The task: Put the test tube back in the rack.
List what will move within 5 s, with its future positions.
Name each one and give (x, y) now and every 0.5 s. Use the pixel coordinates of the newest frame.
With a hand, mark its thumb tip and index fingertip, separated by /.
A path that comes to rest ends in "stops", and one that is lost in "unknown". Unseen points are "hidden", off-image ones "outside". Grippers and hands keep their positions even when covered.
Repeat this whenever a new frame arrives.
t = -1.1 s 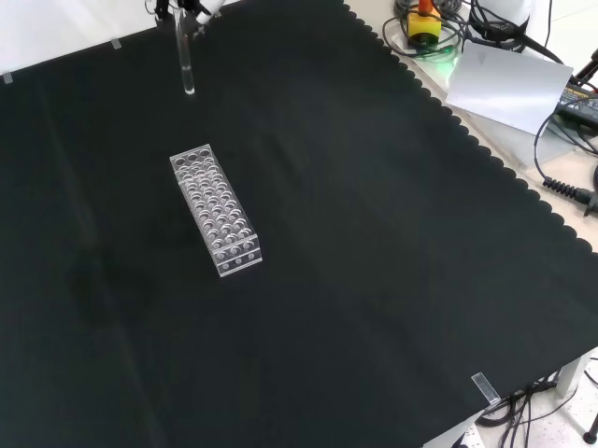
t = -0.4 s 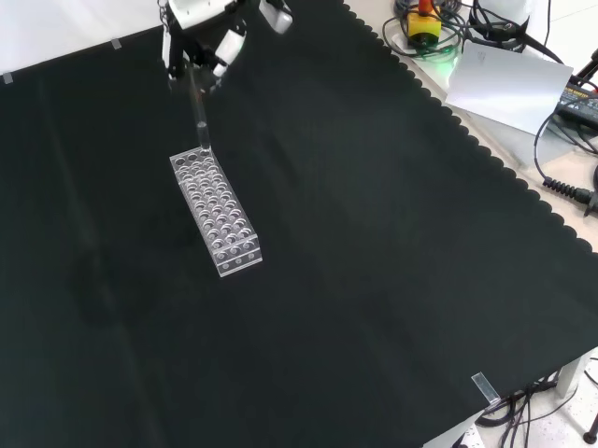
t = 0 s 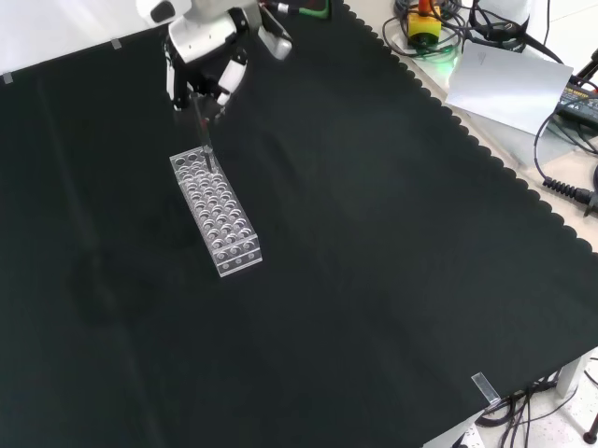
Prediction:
clear glass test tube: (203, 133) (202, 155) (194, 164) (190, 168) (185, 171) (185, 170) (184, 165) (189, 169) (191, 173) (193, 177) (194, 181)
white and black robot hand: (208, 112)/(189, 111) (206, 137)/(187, 136) (199, 147)/(180, 147) (194, 151)/(176, 151) (190, 155)/(172, 155) (189, 155)/(172, 155) (188, 150)/(170, 150) (194, 154)/(176, 154) (196, 158)/(178, 158) (198, 162)/(180, 162) (199, 167)/(181, 168)

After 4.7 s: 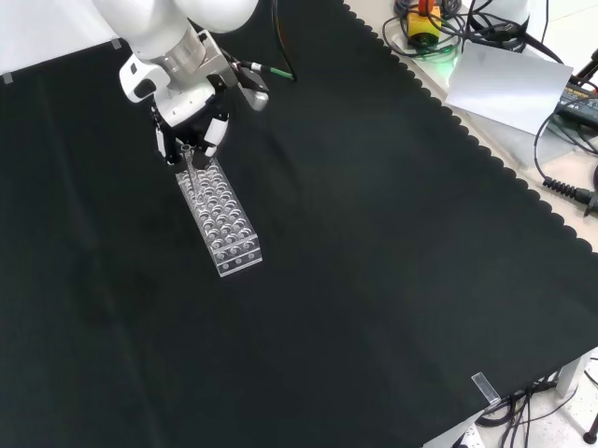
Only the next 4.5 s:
clear glass test tube: (194, 178) (193, 182) (193, 187) (194, 191) (198, 196) (204, 202) stops
white and black robot hand: (199, 163)/(181, 164) (198, 169)/(181, 170) (198, 175)/(180, 176) (198, 178)/(181, 181) (202, 183)/(185, 186) (208, 189)/(191, 191) (208, 188)/(188, 191) (202, 172)/(177, 175) (195, 156)/(166, 159) (190, 143)/(157, 146)

